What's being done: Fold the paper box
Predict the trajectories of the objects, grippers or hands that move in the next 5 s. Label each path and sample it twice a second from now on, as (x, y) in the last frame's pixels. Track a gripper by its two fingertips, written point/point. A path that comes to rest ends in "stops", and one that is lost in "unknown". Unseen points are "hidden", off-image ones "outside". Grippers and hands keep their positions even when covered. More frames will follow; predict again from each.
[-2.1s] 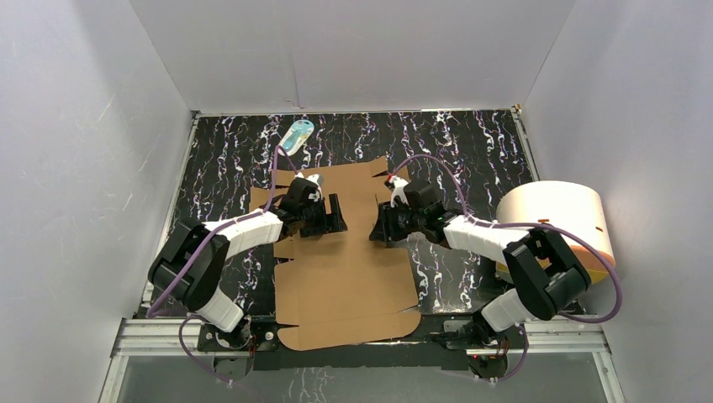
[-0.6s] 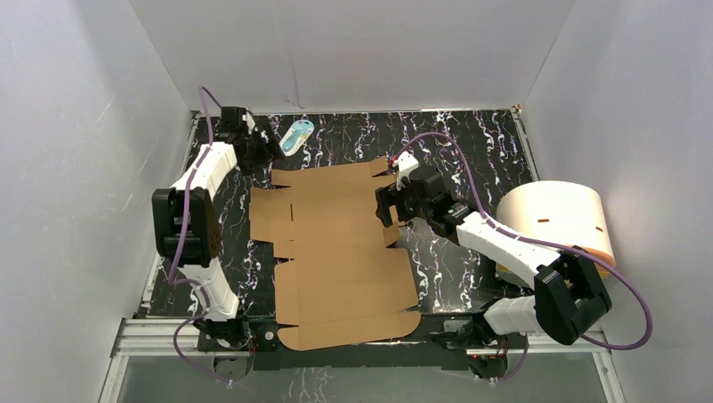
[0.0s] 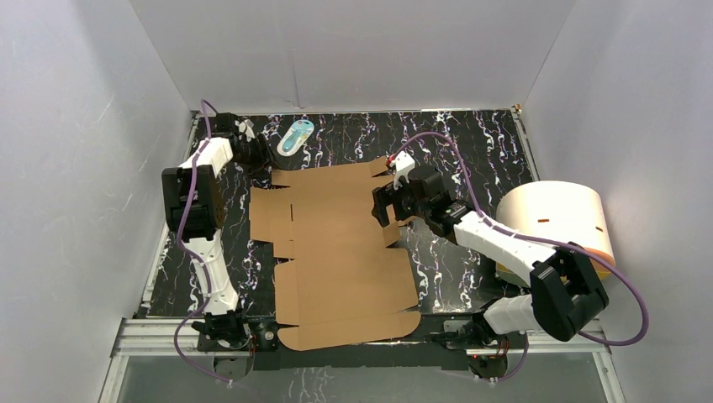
brown cardboard box: (339, 253) (339, 253) (349, 257) (357, 254) (356, 251) (353, 251) (349, 249) (356, 241) (358, 225) stops
robot's left gripper: (270, 175)/(281, 168) (280, 173)/(282, 172) (290, 170)/(291, 170) (306, 160)/(307, 160) (308, 159)/(310, 159) (309, 157)/(310, 158) (306, 158)/(312, 158) (272, 143)/(289, 139) (244, 158)/(264, 148) (247, 167)/(268, 156) (265, 176)/(280, 168)
robot's right gripper: (373, 211)/(397, 198) (365, 203)/(388, 189) (346, 177)/(366, 158) (363, 167)/(375, 144) (364, 170)/(370, 153) (364, 166)/(365, 160) (365, 162)/(365, 162) (366, 156)/(366, 156) (364, 144)/(364, 144) (365, 165)/(365, 165) (363, 170)/(363, 170)

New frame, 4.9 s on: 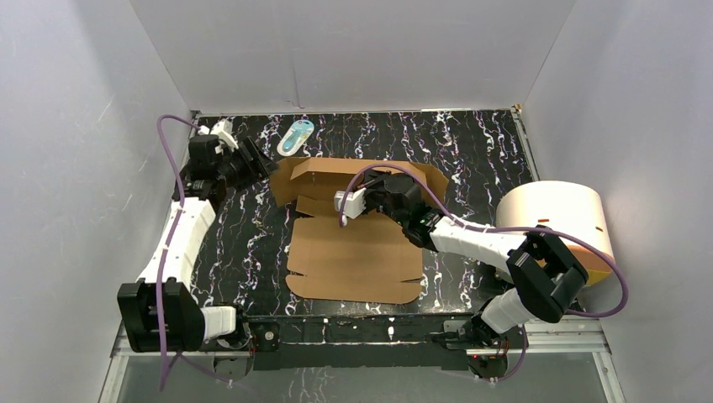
robot's left gripper: (262, 175)/(279, 166) (290, 174)/(305, 168) (305, 174)/(317, 166) (306, 183)/(317, 175) (293, 184)/(309, 172) (278, 210)/(295, 196) (285, 213)/(300, 200) (298, 204)/(311, 196) (318, 204)/(331, 200) (303, 193)/(321, 190) (257, 200)/(277, 188)

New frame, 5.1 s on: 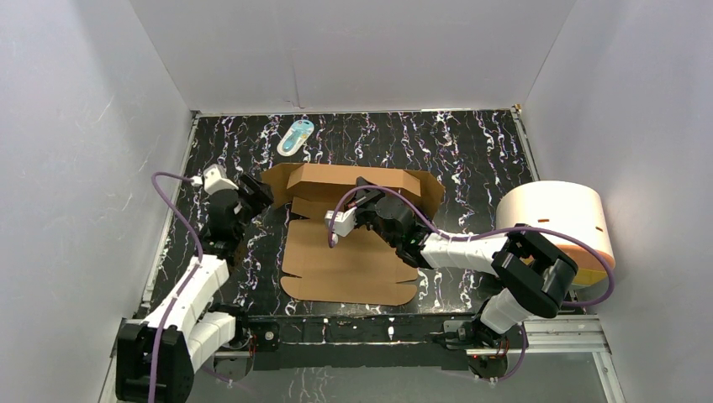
brown cardboard box: (351, 232) (351, 232) (351, 233) (348, 232) (348, 231) (356, 234) (363, 228) (363, 222) stops
robot's left gripper: (249, 197)/(269, 184) (249, 175)/(271, 169) (258, 174)/(274, 176) (270, 174)/(272, 175) (268, 178)/(270, 179) (277, 187)/(280, 186) (285, 184)/(289, 183) (310, 182)/(316, 181) (301, 195)/(317, 192) (269, 173)/(292, 172) (245, 176)/(264, 170)
robot's right gripper: (357, 180)/(357, 180) (356, 180)/(356, 180) (356, 181)/(356, 181) (354, 180)/(354, 180) (351, 174)/(351, 174) (355, 170)/(355, 170) (358, 166)/(358, 166) (362, 160)/(362, 160) (364, 165)/(364, 165) stops

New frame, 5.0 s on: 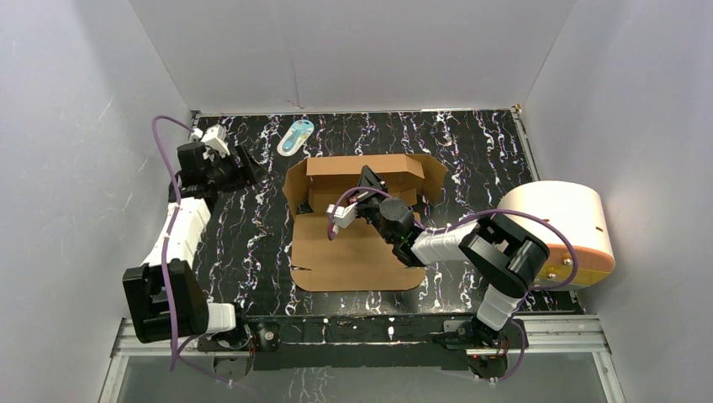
brown cardboard box: (360, 220) (360, 220) (360, 221) (362, 222) (361, 223) (356, 225) (356, 225) (355, 225) (350, 226) (346, 227) (343, 226)
robot's left gripper: (246, 177)/(265, 171) (264, 180)/(280, 176) (280, 179)/(296, 179) (287, 187)/(305, 187) (293, 197)/(311, 198) (300, 192)/(315, 195) (299, 192)/(311, 194) (298, 186)/(309, 186) (296, 182)/(304, 180) (287, 180)/(295, 177) (285, 178)/(291, 175)
robot's right gripper: (363, 167)/(363, 167) (362, 167)/(362, 167) (361, 167)/(361, 167) (361, 169)/(361, 169) (358, 171)/(358, 171) (350, 174)/(350, 174) (350, 174)/(350, 174) (350, 175)/(350, 175) (346, 176)/(346, 176) stops

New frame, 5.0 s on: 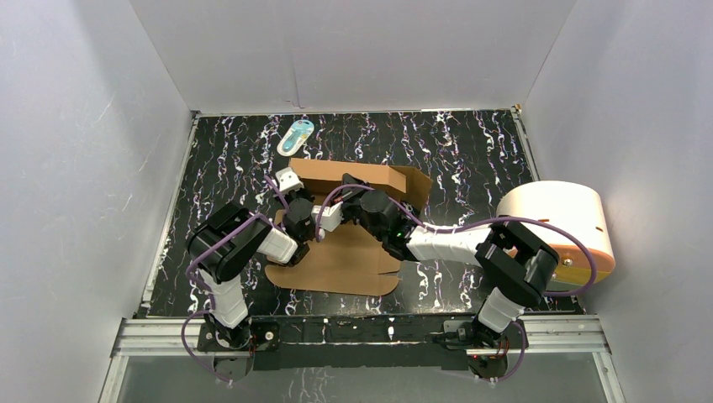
brown cardboard box: (343, 226) (338, 228) (336, 228) (336, 228) (336, 228) (335, 227) (335, 227) (335, 227) (335, 227) (330, 229) (325, 232)
robot's left gripper: (285, 178)/(291, 175) (279, 185)/(289, 180) (275, 190)/(295, 182) (255, 205)/(281, 194) (236, 193)/(260, 176) (245, 181)/(269, 165) (248, 180)/(275, 168) (277, 190)/(303, 180) (322, 207)/(348, 200) (349, 198)/(373, 192) (358, 191)/(382, 185)
robot's right gripper: (342, 177)/(342, 177) (336, 177)/(336, 177) (333, 177)/(333, 177) (333, 176)/(333, 176) (336, 189)/(336, 174) (343, 196)/(347, 171) (388, 168)/(411, 150) (406, 185)/(427, 174) (404, 180)/(414, 175) (403, 185)/(404, 184) (399, 186)/(399, 186)

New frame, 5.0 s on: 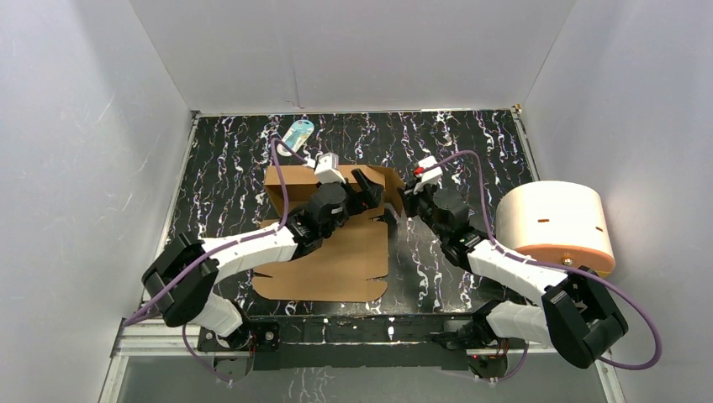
brown cardboard box: (325, 232) (320, 231) (312, 228) stops
robot's left gripper: (358, 191)/(382, 185) (352, 187)/(371, 185) (347, 180)/(353, 180) (342, 185)/(346, 186) (338, 188)/(342, 189) (329, 187)/(339, 188) (326, 205)/(348, 209) (339, 210)/(366, 217) (337, 203)/(364, 209) (325, 200)/(350, 201) (323, 208)/(345, 207)
robot's right gripper: (399, 186)/(399, 186) (396, 188)/(397, 188) (392, 190)/(394, 190) (381, 193)/(393, 185) (379, 187)/(385, 183) (381, 186)/(382, 186) (379, 189)/(380, 188) (378, 189)/(379, 188) (378, 189)/(379, 188) (378, 191)/(379, 190) (372, 194)/(374, 193)

